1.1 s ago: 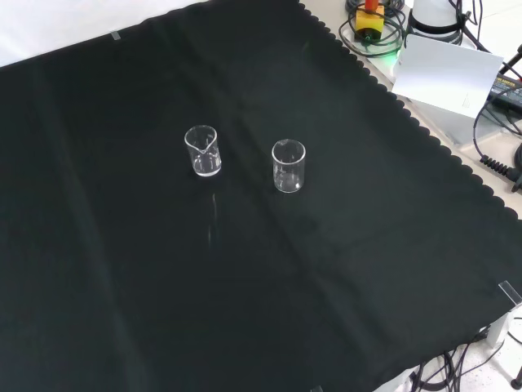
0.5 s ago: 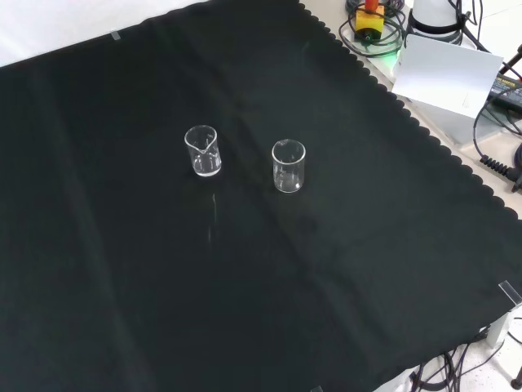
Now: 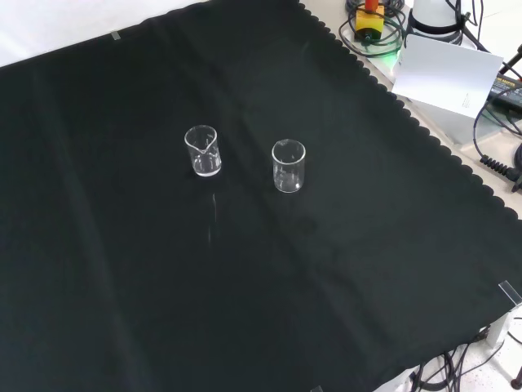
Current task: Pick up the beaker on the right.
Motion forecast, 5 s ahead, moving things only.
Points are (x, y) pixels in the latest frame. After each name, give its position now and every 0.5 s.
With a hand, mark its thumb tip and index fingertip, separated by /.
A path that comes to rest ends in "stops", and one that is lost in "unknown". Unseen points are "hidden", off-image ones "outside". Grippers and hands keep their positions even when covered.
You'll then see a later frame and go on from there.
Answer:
five-fingered robot hand: outside outside (252, 42)/(193, 30) (246, 56)/(187, 48) (237, 81)/(179, 77) (231, 100)/(173, 100) (230, 106)/(171, 108) (230, 118)/(172, 120) (230, 129)/(173, 132) (229, 137)/(173, 140) (228, 143)/(172, 146)

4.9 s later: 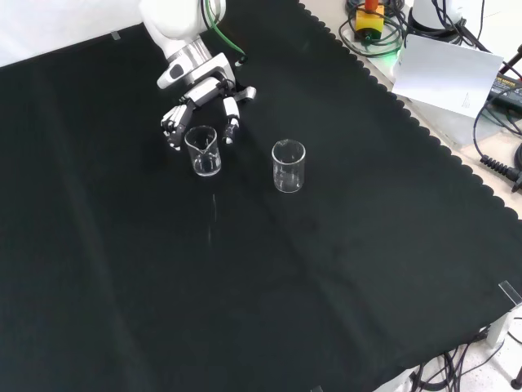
clear glass beaker: (203, 151) (203, 151) (203, 151) (202, 151) (199, 151) (197, 150) (199, 154) (203, 158) (201, 154) (212, 154) (216, 137)
five-fingered robot hand: (228, 141)/(172, 145) (227, 146)/(172, 150) (225, 147)/(171, 151) (223, 147)/(169, 153) (221, 147)/(169, 152) (218, 147)/(170, 152) (220, 150)/(173, 157) (224, 156)/(178, 163) (223, 151)/(181, 158) (236, 152)/(189, 156) (242, 136)/(192, 139)

